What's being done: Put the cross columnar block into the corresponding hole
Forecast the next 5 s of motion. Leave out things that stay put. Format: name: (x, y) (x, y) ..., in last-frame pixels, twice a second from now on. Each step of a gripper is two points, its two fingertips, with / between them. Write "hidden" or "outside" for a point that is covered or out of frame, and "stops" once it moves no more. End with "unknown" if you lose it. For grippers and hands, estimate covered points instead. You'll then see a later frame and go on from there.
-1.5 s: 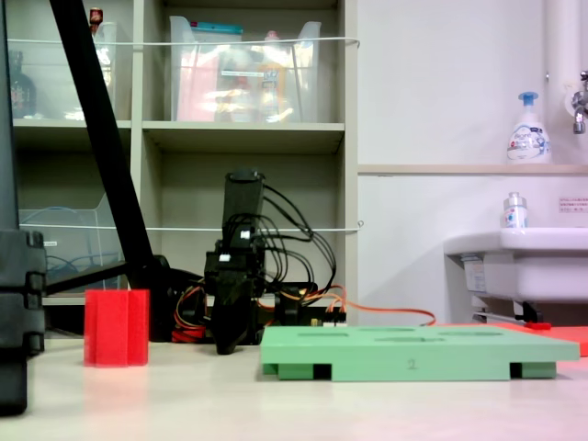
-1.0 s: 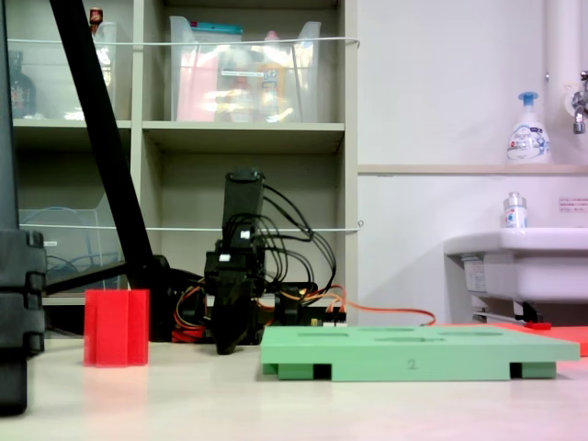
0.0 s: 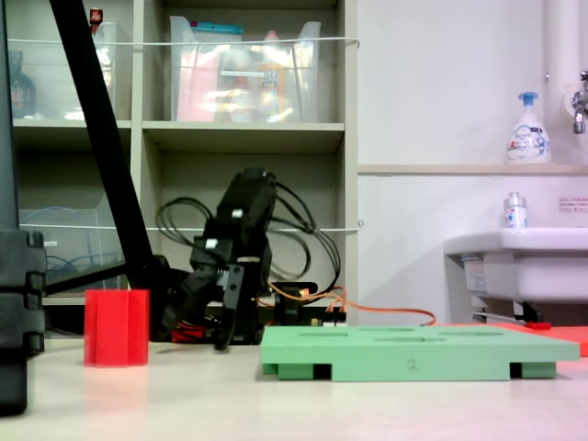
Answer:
gripper: (207, 369)/(223, 352) (202, 290)/(224, 275) (194, 279)/(210, 263) (183, 293)/(190, 274) (176, 304)/(183, 285) (177, 313)/(185, 299) (176, 318)/(179, 308) (178, 317)/(176, 314) (171, 323)/(166, 319) (170, 331)/(167, 331) (169, 337)/(170, 339)

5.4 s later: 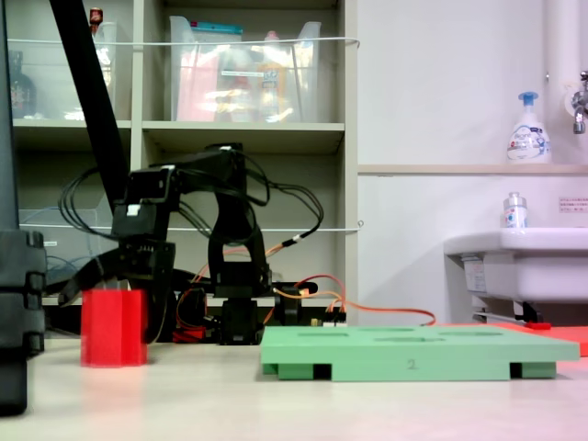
red cross-shaped block: (114, 328) (125, 328) (127, 328) (122, 329) (121, 328) (126, 323) (132, 319) (134, 291) (131, 254) (151, 223) (215, 219)
gripper: (173, 332)/(175, 336) (179, 322)/(182, 324) (180, 328)/(183, 332) (178, 336)/(182, 344) (175, 340)/(182, 345) (174, 332)/(183, 332) (178, 323)/(188, 321) (180, 300)/(191, 296) (178, 265)/(192, 255) (174, 242)/(197, 220) (229, 235)/(274, 208)

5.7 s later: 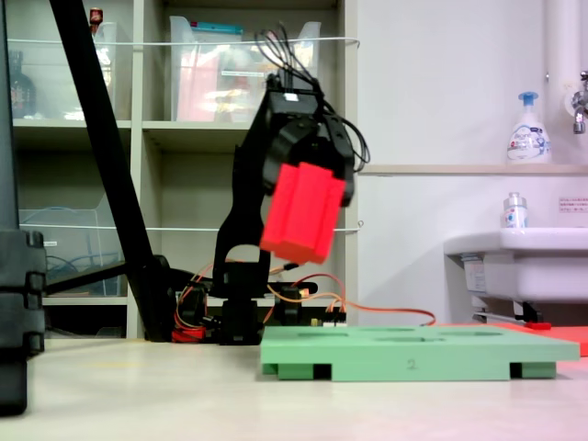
red cross-shaped block: (303, 213) (333, 227) (363, 240) (388, 246) (408, 259) (415, 284) (414, 295) (417, 297) stops
gripper: (282, 240)/(340, 210) (304, 246)/(367, 221) (319, 258)/(385, 235) (343, 263)/(410, 235) (363, 270)/(431, 245) (366, 286)/(435, 263) (363, 299)/(433, 279) (365, 303)/(436, 283) (366, 304)/(436, 283) (364, 311)/(435, 291) (363, 320)/(434, 301)

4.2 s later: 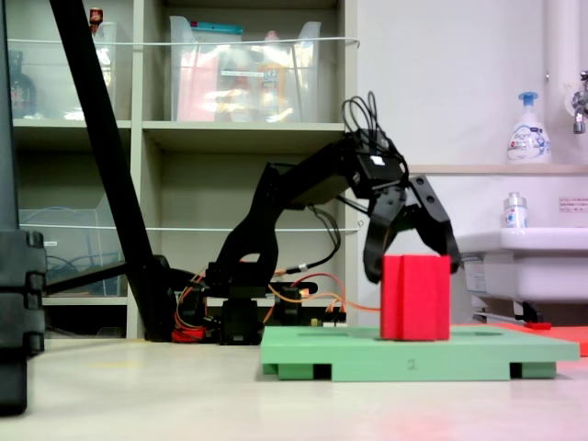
red cross-shaped block: (415, 298) (418, 298) (418, 298) (413, 304) (408, 310) (407, 310) (404, 316) (401, 322) stops
gripper: (364, 305)/(434, 284) (363, 313)/(435, 293) (363, 318)/(435, 298) (352, 310)/(423, 296) (352, 310)/(422, 296) (345, 310)/(416, 296) (338, 310)/(408, 296) (304, 301)/(403, 281) (300, 299)/(403, 278) (293, 312)/(396, 287) (305, 324)/(384, 299)

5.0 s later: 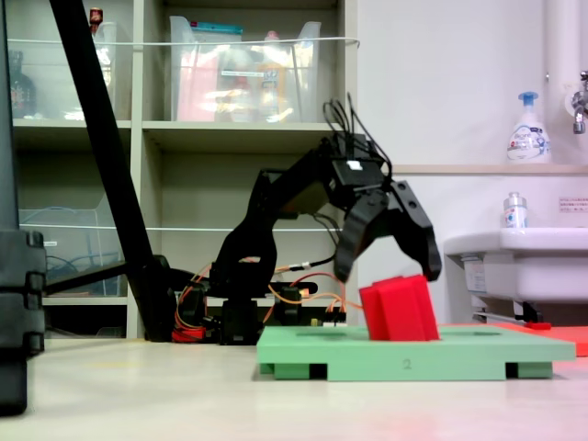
red cross-shaped block: (401, 321) (401, 321) (404, 325) (408, 333) stops
gripper: (305, 324)/(384, 299) (311, 325)/(378, 301) (218, 303)/(291, 265) (207, 277)/(273, 237) (240, 227)/(278, 194) (239, 210)/(262, 165) (245, 296)/(255, 273) (253, 382)/(256, 342) (252, 391)/(254, 361) stops

